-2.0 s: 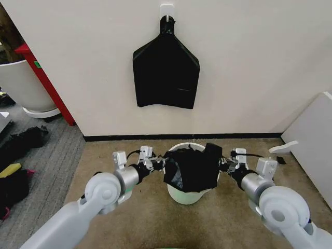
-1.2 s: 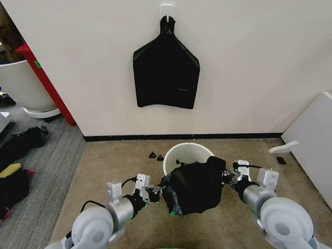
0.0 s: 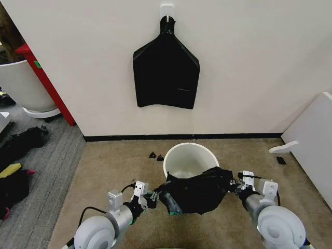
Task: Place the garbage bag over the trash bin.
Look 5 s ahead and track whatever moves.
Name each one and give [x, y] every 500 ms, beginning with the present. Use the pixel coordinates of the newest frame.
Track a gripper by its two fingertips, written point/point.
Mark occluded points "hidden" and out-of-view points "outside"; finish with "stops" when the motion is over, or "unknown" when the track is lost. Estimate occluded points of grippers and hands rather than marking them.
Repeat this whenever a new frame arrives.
black garbage bag: [196, 192] [195, 190] [195, 189] [196, 190] [196, 190] [196, 189] [196, 189] [196, 187] [195, 186] stops
robot's left gripper: [163, 188]/[163, 188] [163, 186]/[163, 186] [158, 182]/[164, 184] [151, 183]/[167, 190] [145, 181]/[164, 189] [146, 184]/[157, 189] [159, 189]/[166, 193] [154, 192]/[172, 203] [149, 192]/[168, 203] [149, 189]/[167, 199] [150, 183]/[159, 187]
robot's right gripper: [228, 177]/[228, 177] [228, 177]/[228, 177] [233, 176]/[224, 174] [241, 177]/[221, 172] [241, 176]/[221, 171] [243, 176]/[222, 170] [244, 175]/[224, 169] [243, 175]/[223, 169] [238, 173]/[218, 168] [234, 173]/[215, 168] [237, 174]/[217, 169]

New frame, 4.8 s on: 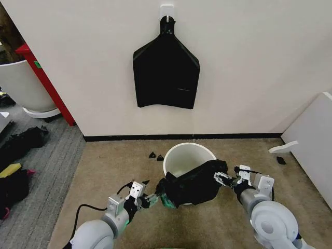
black garbage bag: [192, 185] [192, 185] [199, 188] [201, 188] [201, 187] [199, 187] [197, 187] [196, 186] [195, 186] [195, 181] [192, 181]
robot's left gripper: [149, 182]/[161, 189] [152, 183]/[154, 184] [150, 178]/[151, 178] [159, 188]/[159, 188] [168, 196]/[177, 208] [160, 194]/[176, 213] [162, 194]/[178, 211] [163, 191]/[174, 202] [163, 182]/[165, 184] [160, 174]/[160, 174] [156, 178]/[156, 179]
robot's right gripper: [235, 174]/[215, 169] [239, 175]/[220, 170] [235, 173]/[228, 170] [230, 169]/[230, 169] [230, 170]/[230, 170] [225, 171]/[225, 171] [222, 170]/[222, 170] [223, 169]/[223, 169] [225, 169]/[225, 169] [230, 170]/[230, 170] [231, 176]/[230, 176]

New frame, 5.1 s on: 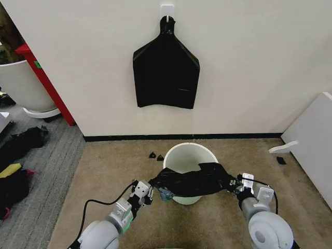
black garbage bag: [192, 182] [193, 182] [192, 182] [192, 182] [194, 182] [197, 182] stops
robot's left gripper: [156, 179]/[156, 179] [157, 181]/[157, 181] [155, 182]/[156, 182] [155, 181]/[156, 181] [152, 178]/[158, 183] [147, 174]/[162, 188] [147, 174]/[164, 189] [148, 179]/[166, 195] [140, 174]/[159, 188] [132, 162]/[152, 173] [133, 173]/[155, 179]
robot's right gripper: [231, 176]/[231, 176] [231, 176]/[231, 176] [231, 177]/[231, 177] [231, 176]/[231, 176] [236, 175]/[228, 173] [245, 179]/[224, 174] [250, 183]/[227, 177] [251, 179]/[227, 173] [253, 164]/[228, 160] [247, 143]/[224, 145] [240, 130]/[225, 139]

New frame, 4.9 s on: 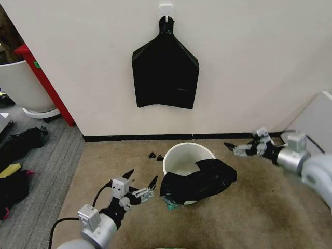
black garbage bag: [198, 183] [198, 183] [198, 183] [198, 183] [199, 181] [200, 179] [196, 179] [192, 174] [186, 164] [182, 158] [181, 156]
white trash bin: [190, 172] [190, 172] [190, 172] [190, 172] [191, 172] [192, 171] [190, 171] [190, 163] [191, 154] [193, 153] [196, 156]
robot's left gripper: [133, 171]/[155, 177] [123, 177]/[144, 181] [118, 177]/[139, 180] [117, 175]/[138, 178] [115, 174]/[136, 177] [115, 174]/[136, 177] [117, 173]/[138, 176] [120, 173]/[141, 177] [123, 172]/[144, 175] [125, 169]/[146, 171] [126, 168]/[146, 170]
robot's right gripper: [242, 134]/[226, 143] [220, 124]/[209, 135] [202, 133]/[193, 144] [197, 137]/[190, 149] [192, 142]/[187, 154] [192, 147]/[190, 154] [190, 151]/[190, 151] [194, 146]/[194, 146] [203, 140]/[203, 140] [215, 145]/[215, 145] [218, 157]/[218, 157]

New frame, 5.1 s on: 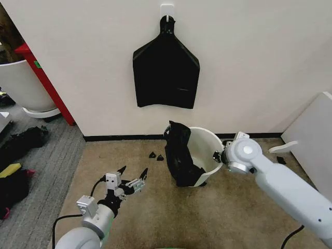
white trash bin: [196, 156] [194, 159] [193, 162] stops
robot's right gripper: [217, 159]/[217, 159] [214, 168]/[214, 168] [213, 172]/[212, 171] [222, 169]/[211, 162] [239, 152]/[218, 146] [198, 146]/[179, 148] [176, 148]/[160, 152] [175, 154]/[162, 156] [175, 155]/[166, 156] [175, 157]/[168, 157] [174, 158]/[174, 158]

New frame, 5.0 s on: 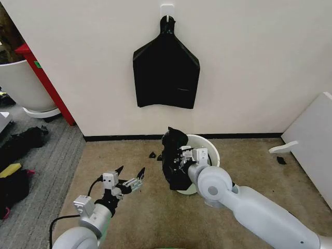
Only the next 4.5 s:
robot's left gripper: [123, 167]/[143, 169] [125, 167]/[144, 169] [132, 161]/[151, 162] [141, 145]/[158, 141] [148, 153]/[166, 152] [153, 152]/[171, 152] [157, 151]/[175, 151] [159, 150]/[177, 151] [159, 152]/[177, 153] [156, 154]/[173, 155]
robot's right gripper: [174, 158]/[174, 158] [177, 153]/[177, 153] [178, 152]/[178, 152] [179, 151]/[179, 151] [179, 151]/[179, 151] [179, 152]/[179, 152] [181, 150]/[181, 150] [181, 150]/[181, 150] [181, 149]/[181, 149] [188, 146]/[188, 146]

